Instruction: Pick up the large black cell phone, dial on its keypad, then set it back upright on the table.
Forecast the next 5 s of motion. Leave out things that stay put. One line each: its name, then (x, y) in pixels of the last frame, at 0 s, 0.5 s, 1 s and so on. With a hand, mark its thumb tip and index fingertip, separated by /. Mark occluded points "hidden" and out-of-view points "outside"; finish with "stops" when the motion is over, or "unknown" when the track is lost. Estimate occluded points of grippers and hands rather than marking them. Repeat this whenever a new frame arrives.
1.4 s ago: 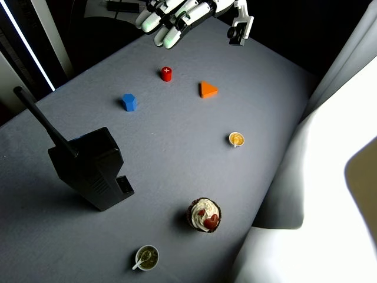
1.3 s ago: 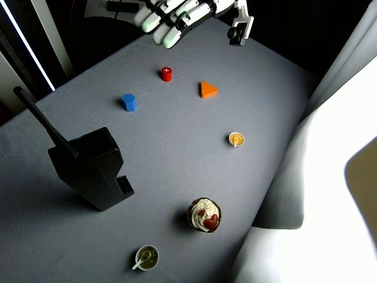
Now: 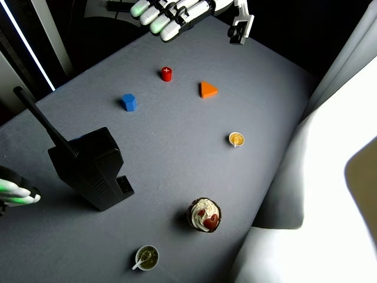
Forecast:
large black cell phone: (88, 165) (88, 165) (88, 165) (88, 165) (88, 165) (88, 165) (88, 164) (88, 163) (88, 164) (87, 167) (78, 165)
left robot hand: (0, 106)/(39, 195) (0, 109)/(51, 215) (0, 112)/(63, 235) (18, 114)/(80, 240) (46, 112)/(100, 232) (65, 107)/(115, 218) (76, 109)/(122, 209) (85, 114)/(129, 206) (92, 124)/(135, 193) (96, 134)/(136, 172) (93, 130)/(128, 159)
right robot hand: (163, 8)/(133, 14) (163, 8)/(132, 13) (163, 8)/(131, 13) (163, 8)/(131, 13) (163, 8)/(131, 13) (163, 9)/(131, 13) (162, 8)/(130, 13) (162, 9)/(130, 14) (161, 9)/(129, 15) (155, 11)/(125, 19) (156, 18)/(130, 36)

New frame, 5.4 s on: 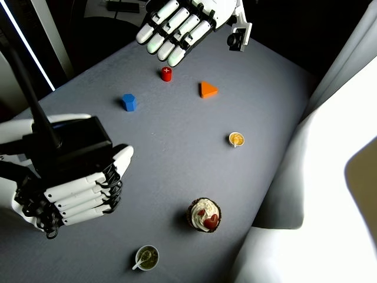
large black cell phone: (74, 157) (75, 128) (77, 99) (77, 96) (78, 94) (78, 92) stops
left robot hand: (91, 119)/(130, 148) (90, 85)/(133, 105) (88, 52)/(137, 61) (90, 47)/(140, 56) (91, 47)/(140, 55) (91, 44)/(140, 52) (91, 42)/(141, 51) stops
right robot hand: (160, 21)/(139, 41) (170, 28)/(147, 52) (180, 35)/(154, 62) (188, 47)/(163, 74) (168, 50)/(133, 70) (152, 62)/(118, 81) (145, 68)/(111, 89) (154, 70)/(121, 98) (163, 72)/(132, 107) (172, 74)/(142, 116) (160, 67)/(128, 95)

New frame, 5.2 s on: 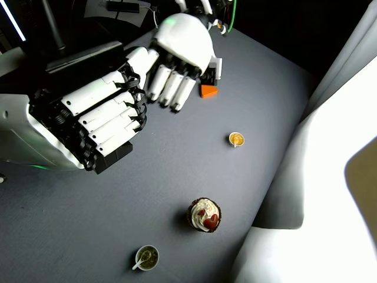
large black cell phone: (79, 90) (76, 114) (77, 135) (76, 144) (73, 148) (69, 153) (64, 156) (59, 159) (59, 160) (58, 162) (61, 164)
left robot hand: (93, 41)/(142, 48) (92, 64)/(139, 85) (95, 89)/(136, 114) (96, 103)/(130, 127) (94, 110)/(124, 133) (92, 117)/(117, 139) (87, 120)/(112, 142) (82, 123)/(106, 145) (82, 124)/(108, 148) (79, 126)/(114, 167) (72, 126)/(115, 196)
right robot hand: (155, 65)/(122, 86) (147, 33)/(127, 48) (155, 8)/(140, 17) (166, 4)/(155, 14) (172, 11)/(167, 26) (178, 18)/(179, 39) (176, 17)/(174, 38) (173, 16)/(169, 37) (172, 16)/(168, 37) (170, 15)/(167, 36) (169, 15)/(165, 36)

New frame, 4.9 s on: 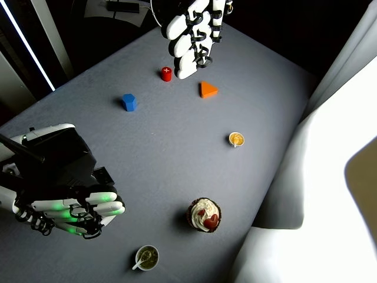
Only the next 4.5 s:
large black cell phone: (59, 165) (67, 163) (65, 162) (65, 160) (60, 151) (60, 150) (60, 151) (60, 152) stops
left robot hand: (74, 127)/(115, 194) (64, 123)/(113, 202) (49, 119)/(106, 213) (16, 109)/(104, 210) (9, 108)/(104, 208) (9, 107)/(103, 207) (9, 108)/(103, 208) (6, 108)/(100, 211) (3, 110)/(93, 215) (0, 113)/(84, 219)
right robot hand: (169, 15)/(166, 36) (169, 15)/(165, 37) (169, 15)/(166, 37) (169, 15)/(165, 36) (170, 15)/(166, 36) (166, 13)/(162, 34) (166, 13)/(162, 34) (162, 14)/(156, 35) (160, 15)/(154, 36) (159, 15)/(153, 37)

